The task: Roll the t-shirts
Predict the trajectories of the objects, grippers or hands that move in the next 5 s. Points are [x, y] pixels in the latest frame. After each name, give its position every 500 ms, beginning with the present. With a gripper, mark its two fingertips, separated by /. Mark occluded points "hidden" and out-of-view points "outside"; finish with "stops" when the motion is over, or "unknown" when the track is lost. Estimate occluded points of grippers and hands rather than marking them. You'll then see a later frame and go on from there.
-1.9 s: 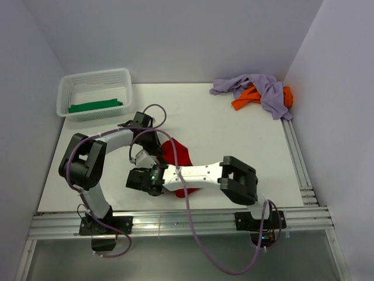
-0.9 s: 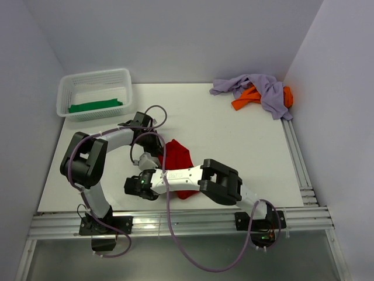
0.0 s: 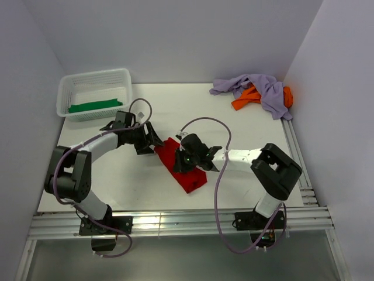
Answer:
red t-shirt: [181, 165] [178, 165] [178, 165] [177, 165] [177, 164] [177, 164] [177, 164] [176, 164] [176, 164] [174, 165] [173, 167]
robot's left gripper: [154, 151]/[164, 145] [153, 160]/[162, 154] [152, 160]/[163, 154] [155, 155]/[164, 150] [161, 150]/[162, 149] [161, 150]/[162, 150] [161, 150]/[162, 150] [161, 151]/[163, 150] [161, 151]/[163, 150] [162, 152]/[163, 151] [152, 145]/[164, 139]
robot's right gripper: [173, 170]/[175, 170] [171, 170]/[171, 170] [170, 170]/[171, 170] [170, 170]/[171, 170] [170, 169]/[171, 169] [178, 163]/[187, 161] [160, 177]/[171, 167] [165, 174]/[174, 163] [169, 173]/[175, 164] [172, 171]/[173, 170] [171, 170]/[173, 170]

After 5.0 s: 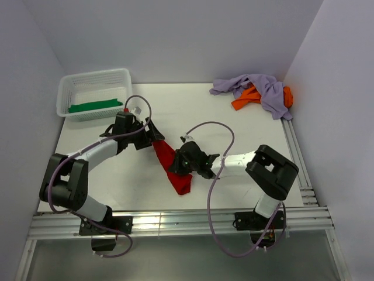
robot's left gripper: [152, 144]/[164, 138] [150, 150]/[163, 146] [138, 152]/[151, 146] [145, 156]/[155, 148] [147, 152]/[155, 144] [152, 150]/[155, 148] [154, 151]/[154, 151] [153, 155]/[153, 155] stops
robot's right gripper: [170, 171]/[172, 171] [166, 171]/[167, 172] [168, 170]/[170, 170] [173, 170]/[174, 169] [173, 170]/[175, 169] [173, 170]/[175, 169] [175, 169]/[178, 168] [179, 172]/[191, 168] [192, 168]/[207, 174] [202, 173]/[210, 188] [195, 174]/[202, 189]

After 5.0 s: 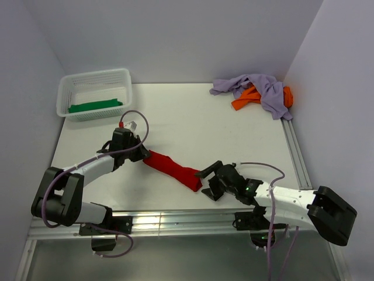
red t-shirt: [174, 169] [174, 169] [170, 164] [148, 125] [129, 96] [141, 101] [173, 112] [174, 104] [166, 108] [161, 113] [162, 120]
white plastic basket: [95, 94] [95, 94] [95, 94] [95, 94] [95, 94] [106, 96] [150, 109] [164, 113] [163, 113] [163, 113] [162, 116]
rolled green t-shirt: [95, 105] [95, 105] [95, 105] [95, 105] [95, 105] [106, 107] [144, 120] [157, 124] [157, 124] [156, 125] [155, 129]
robot's left gripper: [150, 154]/[150, 154] [151, 154]/[151, 154] [150, 152]/[150, 152] [128, 108]/[128, 108] [108, 80]/[108, 80] [126, 93]/[126, 93] [170, 118]/[170, 118] [156, 83]/[156, 83] [146, 98]/[146, 98] [145, 101]/[145, 101] [145, 107]/[145, 107]
robot's right gripper: [195, 174]/[202, 189] [195, 177]/[197, 183] [192, 168]/[192, 168] [168, 128]/[168, 128] [145, 97]/[145, 97] [149, 100]/[149, 100] [190, 105]/[190, 105] [189, 113]/[189, 113] [181, 114]/[181, 114] [178, 116]/[178, 116] [181, 128]/[181, 128]

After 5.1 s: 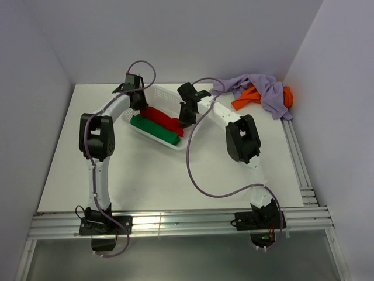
red t-shirt: [162, 121] [163, 122] [163, 121] [162, 120] [161, 120] [161, 120] [161, 120] [161, 120] [151, 115] [138, 108] [126, 101]
white plastic basket: [162, 116] [162, 118] [161, 118] [160, 117] [160, 117] [160, 117] [160, 117] [160, 117] [148, 111] [133, 104] [120, 98]
rolled green t-shirt: [155, 129] [155, 131] [155, 131] [153, 129] [153, 129] [153, 129] [153, 129] [153, 129] [143, 124] [131, 117] [120, 110]
robot's left gripper: [145, 108]/[145, 108] [145, 110]/[150, 109] [144, 107]/[151, 105] [141, 106]/[143, 106] [138, 105]/[141, 104] [134, 93]/[138, 91] [145, 95]/[152, 93] [138, 109]/[150, 104] [133, 112]/[145, 107] [132, 117]/[144, 112] [126, 135]/[142, 127]
robot's right gripper: [181, 128]/[182, 128] [180, 130]/[184, 131] [179, 129]/[186, 130] [183, 126]/[186, 126] [186, 126]/[186, 126] [186, 116]/[188, 117] [205, 139]/[208, 140] [204, 147]/[207, 148] [168, 115]/[170, 116] [197, 137]/[200, 138] [215, 141]/[232, 145]

